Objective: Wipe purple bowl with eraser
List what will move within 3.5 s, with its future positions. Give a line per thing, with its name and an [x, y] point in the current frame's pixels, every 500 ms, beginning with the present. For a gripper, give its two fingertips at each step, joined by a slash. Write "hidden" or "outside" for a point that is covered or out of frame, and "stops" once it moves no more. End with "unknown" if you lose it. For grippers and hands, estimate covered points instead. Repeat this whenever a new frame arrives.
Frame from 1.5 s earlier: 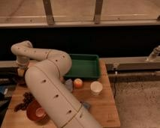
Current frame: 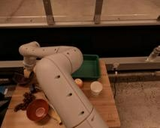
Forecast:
black eraser: [24, 76] [21, 78] [17, 80] [19, 78] [23, 73] [20, 74] [17, 79] [24, 80]
robot's right gripper: [27, 75]/[27, 74] [22, 72]/[22, 71] [16, 76]/[16, 75] [24, 78]/[25, 78] [29, 74]/[29, 73] [22, 73]/[22, 72] [16, 78]/[16, 77] [27, 79]/[27, 78]

